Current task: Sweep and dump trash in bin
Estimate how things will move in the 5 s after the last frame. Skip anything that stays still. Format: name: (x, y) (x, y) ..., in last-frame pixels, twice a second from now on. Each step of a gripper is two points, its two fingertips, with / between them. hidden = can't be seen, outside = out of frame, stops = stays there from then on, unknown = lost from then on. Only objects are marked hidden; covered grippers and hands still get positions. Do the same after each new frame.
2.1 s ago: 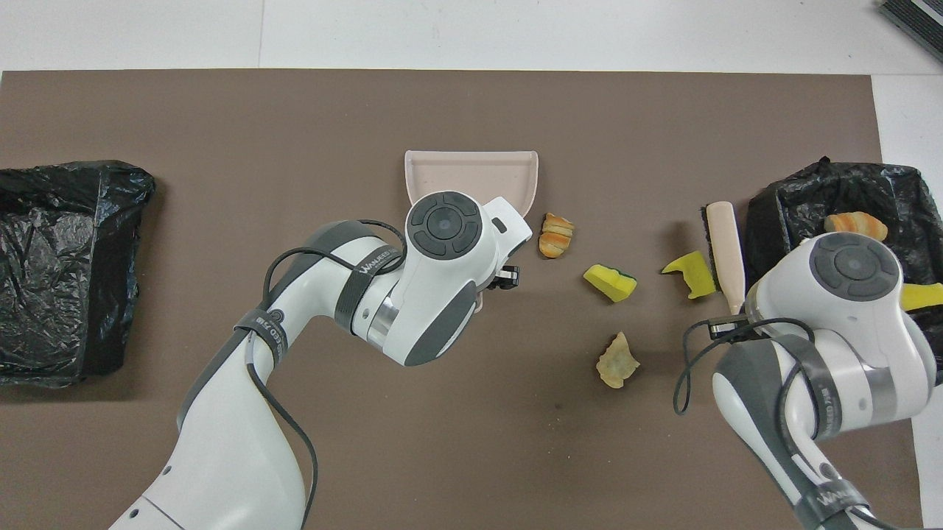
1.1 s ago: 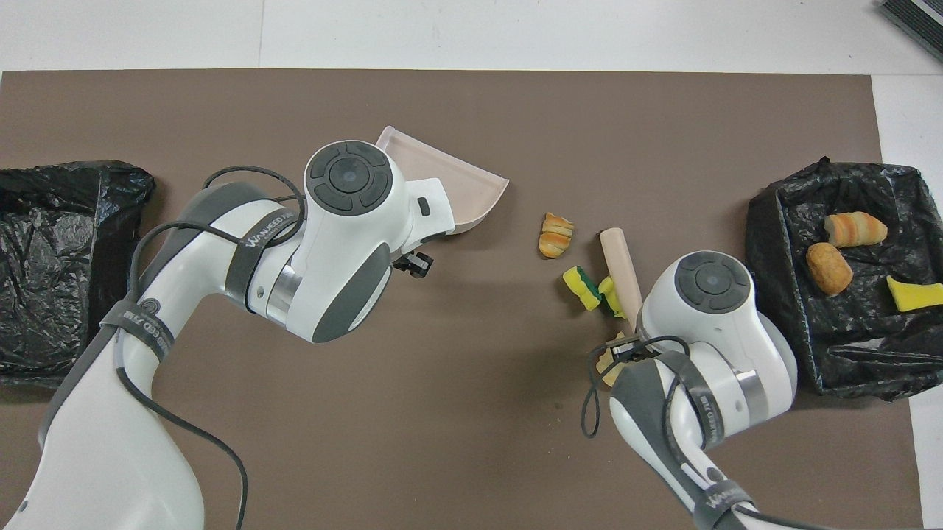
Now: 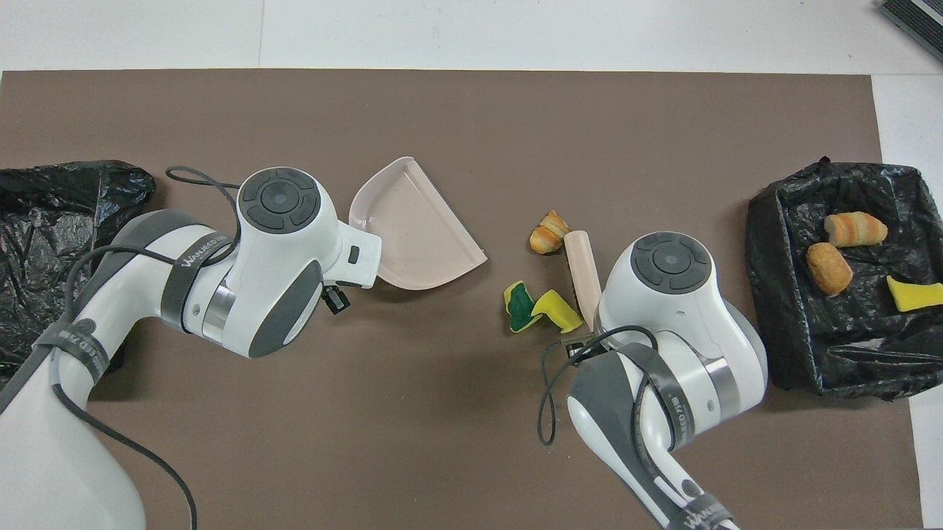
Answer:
beige dustpan: (402, 234) (402, 234) (392, 237) (371, 239) (376, 268) (378, 267) (379, 266) (379, 266) (379, 266) (384, 268) (390, 277)
beige hand brush: (592, 318) (597, 321) (604, 317) (616, 312) (656, 321) (659, 343) (656, 376) (651, 366) (665, 356) (700, 414) (663, 407)
yellow-green sponge piece: (556, 311) (561, 312) (564, 311) (581, 311) (612, 318) (628, 335) (634, 356) (629, 351) (638, 339) (641, 340) (628, 332)
robot's left gripper: (335, 292)/(314, 260) (341, 295)/(316, 259) (317, 274)/(310, 257) (285, 269)/(283, 250) (295, 290)/(292, 272) (298, 293)/(294, 276) (298, 293)/(294, 276) (298, 293)/(294, 275) (298, 293)/(294, 275) (307, 293)/(304, 276) (311, 302)/(309, 285)
robot's right gripper: (614, 360)/(598, 363) (617, 362)/(601, 364) (623, 361)/(607, 363) (639, 359)/(623, 360) (674, 367)/(657, 367) (677, 411)/(660, 411) (663, 424)/(646, 423) (627, 395)/(608, 394) (686, 405)/(667, 401) (682, 466)/(665, 457) (620, 454)/(605, 446)

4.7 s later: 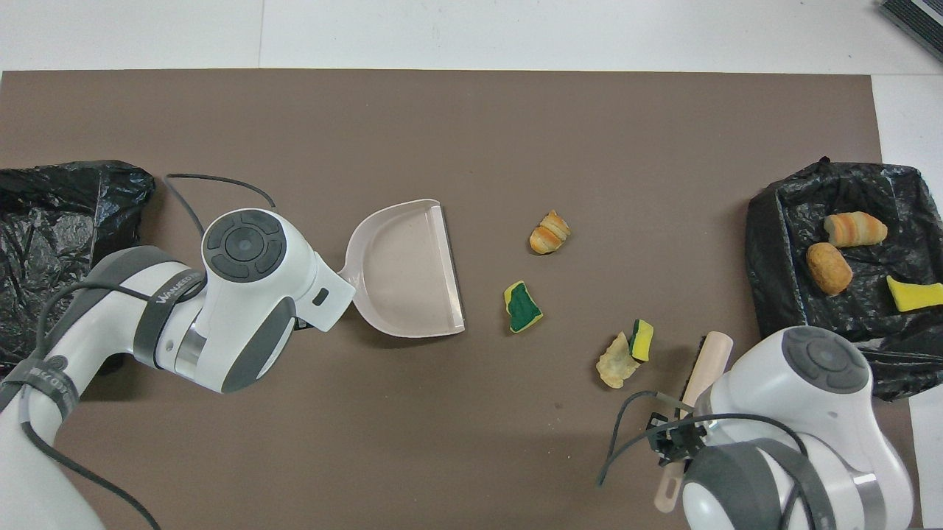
beige hand brush: (691, 420) (642, 398) (593, 377) (504, 333) (479, 310) (548, 294) (611, 272) (570, 280) (505, 292) (480, 309) (494, 310)
striped croissant piece: (550, 233) (550, 233) (550, 233) (550, 233) (550, 233) (550, 233) (550, 233) (520, 239) (467, 254) (437, 275) (435, 275)
yellow-green sponge piece: (522, 306) (522, 306) (521, 306) (457, 286) (389, 267) (386, 263) (383, 261) (382, 260) (380, 259) stops
yellow-green sponge piece: (641, 340) (619, 325) (596, 310) (497, 268) (436, 246) (440, 239) (438, 233) (436, 231) (426, 230) (414, 240) (410, 241)
pale bread scrap: (617, 361) (601, 349) (585, 337) hidden (430, 279) (432, 271) (430, 266) (429, 265) (420, 264) (408, 273) (406, 274)
robot's left gripper: (311, 296)/(309, 278) (317, 307)/(314, 289) (318, 307)/(315, 290) (318, 308)/(314, 290) (318, 308)/(314, 290) (319, 308)/(313, 291) (319, 309)/(312, 292) (319, 309)/(312, 292) (321, 310)/(313, 293) (328, 312)/(319, 297) (326, 305)/(315, 291)
robot's right gripper: (650, 467)/(634, 458) (604, 437)/(589, 429) (553, 398)/(538, 393) (481, 359)/(466, 357) (488, 360)/(472, 360) (570, 340)/(555, 344) (637, 309)/(621, 313) (560, 320)/(546, 324) (481, 338)/(467, 341) (497, 359)/(482, 362) (543, 368)/(527, 371)

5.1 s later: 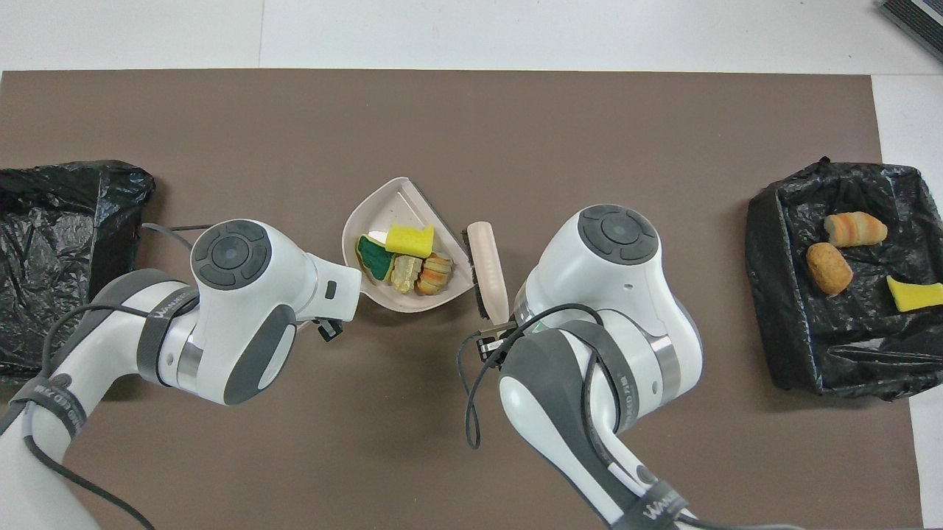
beige dustpan: (387, 258) (352, 203) (192, 183) (69, 219) (16, 236) (3, 247) (2, 261) (2, 251) hidden hidden (4, 181)
beige hand brush: (498, 309) (528, 368) (478, 421) (474, 432) stops
striped croissant piece: (435, 274) (398, 215) (247, 190) (116, 235) (54, 260) (18, 271) (9, 289) (14, 292) (23, 293) stops
yellow-green sponge piece: (374, 258) (332, 211) (171, 192) (41, 224) hidden hidden hidden hidden hidden hidden (0, 180)
yellow-green sponge piece: (410, 240) (364, 183) (201, 157) (72, 195) (21, 219) (3, 231) (6, 252) (14, 251) (28, 240) (37, 237) (43, 239)
pale bread scrap: (405, 272) (367, 218) (212, 196) (80, 236) (19, 257) hidden hidden (0, 280) (7, 269) stops
robot's left gripper: (319, 297)/(308, 283) (255, 265)/(239, 253) (128, 259)/(111, 247) outside outside outside outside outside outside outside outside
robot's right gripper: (553, 378)/(536, 381) (513, 434)/(497, 435) (489, 464)/(474, 465) (490, 475)/(474, 476) (502, 470)/(461, 473) (544, 423)/(480, 426) (633, 335)/(565, 353) (761, 267)/(689, 291) (853, 244)/(772, 256) (898, 242)/(814, 244) (905, 242)/(820, 242)

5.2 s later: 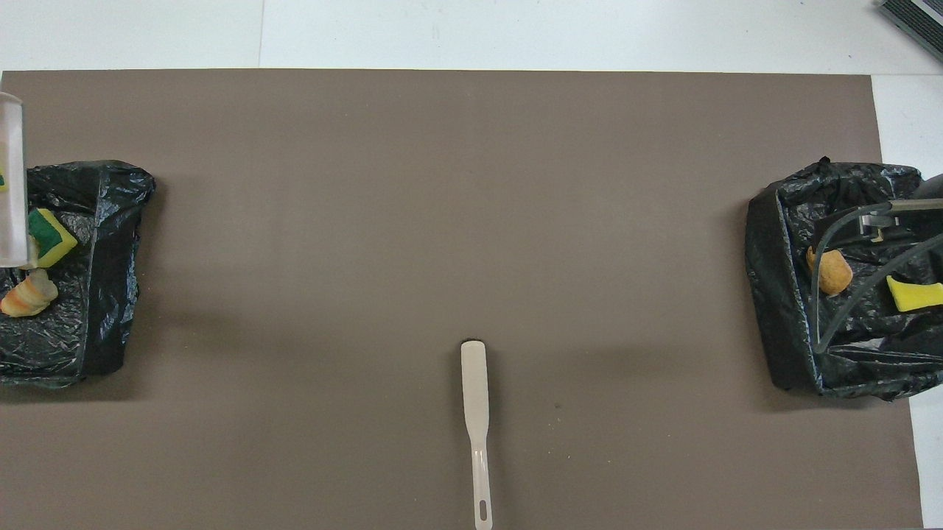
beige dustpan: (4, 181) (7, 174) (170, 163) (333, 186) (436, 202) (424, 191) (287, 184) (131, 213) (28, 271) hidden hidden
yellow-green sponge piece: (0, 180) (16, 159) (231, 156) (379, 178) (469, 188) (455, 180) (325, 182) hidden hidden hidden (7, 240)
robot's left gripper: outside outside (110, 234)/(93, 215) (329, 273)/(310, 263) (412, 284)/(394, 277) (360, 259)/(341, 252) (142, 258)/(125, 243) outside outside outside outside
robot's right gripper: (904, 242)/(820, 242) (906, 242)/(822, 242) (916, 243)/(832, 241) (931, 247)/(845, 243) (932, 265)/(848, 257) (928, 265)/(843, 257) stops

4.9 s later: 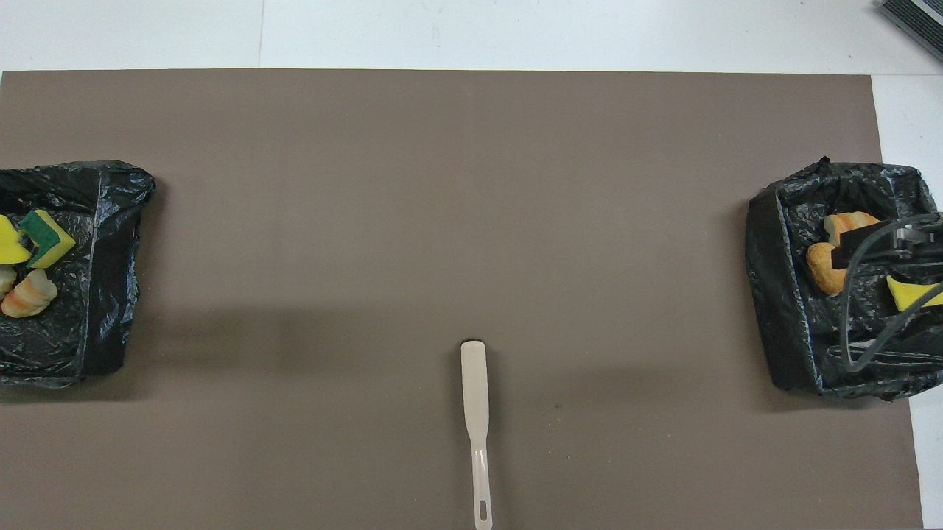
beige dustpan: hidden (7, 231) (81, 138) (273, 137) (432, 168) (444, 189) (460, 210) (469, 224) stops
robot's left gripper: outside outside outside (217, 231)/(195, 218) (414, 251)/(395, 247) (462, 272)/(443, 272) (481, 288)/(463, 291) (495, 279)/(456, 285) (450, 221)/(394, 235) (341, 209)/(281, 218) (224, 223)/(157, 228)

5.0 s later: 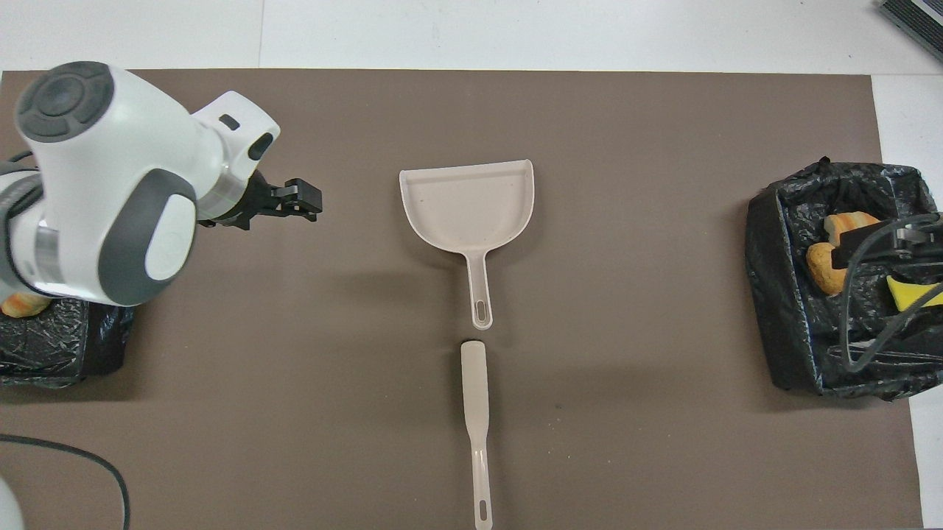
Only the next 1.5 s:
robot's left gripper: (226, 222)/(159, 228) (163, 236)/(86, 241) (129, 248)/(44, 256) (109, 258)/(20, 265)

